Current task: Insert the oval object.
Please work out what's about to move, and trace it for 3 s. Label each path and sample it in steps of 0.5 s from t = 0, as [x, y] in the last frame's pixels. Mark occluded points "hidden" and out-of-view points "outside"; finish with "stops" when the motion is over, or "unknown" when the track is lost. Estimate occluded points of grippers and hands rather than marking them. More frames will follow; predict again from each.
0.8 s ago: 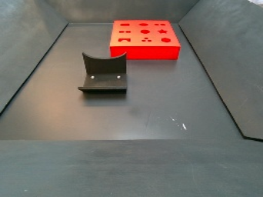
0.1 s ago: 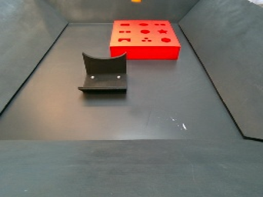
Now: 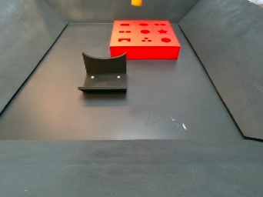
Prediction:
yellow oval peg: [136, 2] [138, 4] [141, 6] [143, 8] [146, 11] [145, 12] [145, 14]

